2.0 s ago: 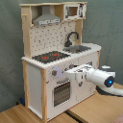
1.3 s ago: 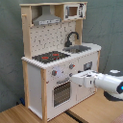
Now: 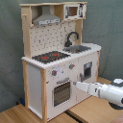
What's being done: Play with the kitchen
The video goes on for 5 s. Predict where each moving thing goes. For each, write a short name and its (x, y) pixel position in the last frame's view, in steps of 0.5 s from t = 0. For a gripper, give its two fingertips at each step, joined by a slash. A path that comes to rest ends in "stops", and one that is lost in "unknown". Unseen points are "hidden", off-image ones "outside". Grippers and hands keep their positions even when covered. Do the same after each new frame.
gripper: (75, 83)/(81, 84) (75, 80)/(81, 83) (75, 77)/(80, 82) (76, 76)/(80, 83) (76, 77)/(80, 85) (77, 78)/(80, 86) (77, 77)/(79, 86) (74, 74)/(75, 84) (72, 75)/(73, 84) (70, 74)/(71, 83) (66, 76)/(68, 85)

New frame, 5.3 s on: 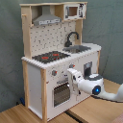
white toy oven door with window: (62, 94) (63, 95) (64, 97) (66, 98) (68, 100) (68, 101) stops
gripper: (65, 74)/(66, 84) (66, 80)/(66, 80) (69, 82)/(69, 82) (71, 83)/(71, 83) (72, 85)/(72, 85) (72, 87)/(72, 87) (71, 82)/(73, 92) (74, 83)/(75, 93) (76, 81)/(78, 91) (76, 77)/(78, 87) (76, 70)/(79, 80)

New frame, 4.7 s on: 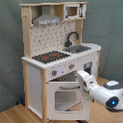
gripper: (76, 75)/(78, 85) (77, 68)/(80, 78) (78, 61)/(82, 71) (81, 57)/(85, 66) (85, 53)/(90, 63) (89, 50)/(95, 59) (93, 46)/(100, 55) (97, 44)/(104, 52) (95, 48)/(104, 55) (94, 52)/(104, 58) (93, 57)/(103, 62)

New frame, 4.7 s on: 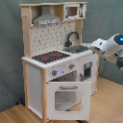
gripper: (94, 53)/(104, 59) (92, 59)/(102, 64) (90, 64)/(101, 68) (88, 69)/(99, 71) (86, 73)/(97, 75) (84, 77)/(95, 78) (82, 80)/(93, 81) (80, 83)/(91, 84) (79, 84)/(90, 84) (84, 84)/(84, 84) (83, 85)/(83, 85)

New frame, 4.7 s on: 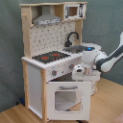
white toy oven door with window: (69, 101) (69, 101) (69, 101) (69, 102) (69, 104) (69, 105) stops
gripper: (84, 84)/(84, 84) (83, 86)/(83, 86) (84, 89)/(84, 89) (85, 92)/(85, 92) (86, 95)/(86, 95) (86, 94)/(86, 94) (85, 92)/(85, 92) (79, 90)/(91, 92) (79, 86)/(90, 88) (79, 81)/(90, 83) (79, 76)/(91, 78)

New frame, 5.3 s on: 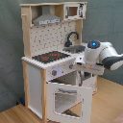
gripper: (80, 73)/(92, 75) (82, 68)/(93, 71) (83, 63)/(95, 66) (85, 58)/(97, 61) (86, 56)/(98, 58) (87, 53)/(99, 55) (87, 52)/(99, 53) (84, 52)/(96, 52) (78, 52)/(89, 51) (74, 53)/(84, 52) (71, 56)/(81, 54)

